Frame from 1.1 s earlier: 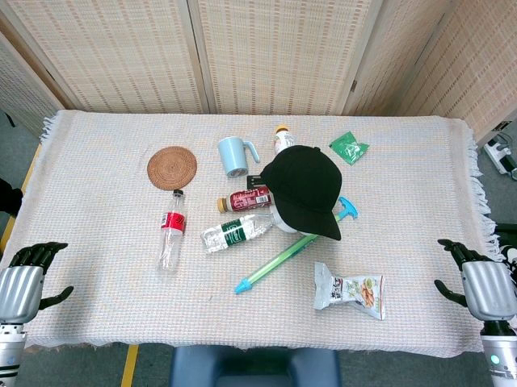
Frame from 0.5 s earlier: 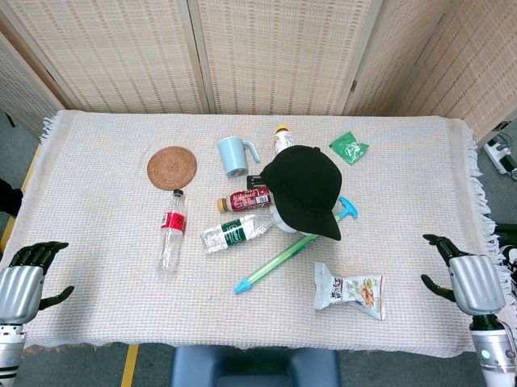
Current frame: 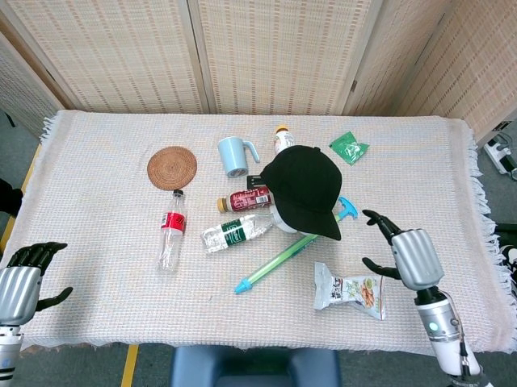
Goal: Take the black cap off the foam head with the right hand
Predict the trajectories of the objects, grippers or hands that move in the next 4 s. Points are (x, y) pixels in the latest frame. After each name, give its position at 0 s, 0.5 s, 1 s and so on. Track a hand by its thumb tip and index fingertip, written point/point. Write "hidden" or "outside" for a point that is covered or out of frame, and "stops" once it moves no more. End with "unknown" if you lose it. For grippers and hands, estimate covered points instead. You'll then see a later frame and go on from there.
black baseball cap: (303, 190) (303, 190) (303, 187) (308, 172) (318, 157) (336, 153) (367, 169) (377, 189) (375, 193)
left robot hand: (71, 289)/(66, 244) (66, 290)/(61, 246) (66, 291)/(61, 246) (70, 290)/(65, 245) (74, 290)/(69, 243) (78, 291)/(75, 244) (84, 293)/(81, 246) stops
right robot hand: (364, 260)/(364, 211) (325, 246)/(333, 207) (321, 228)/(324, 203) (328, 199)/(328, 185) (340, 168)/(334, 153) (354, 153)/(347, 141) (384, 173)/(378, 159) (387, 197)/(379, 180) (376, 206)/(367, 186)

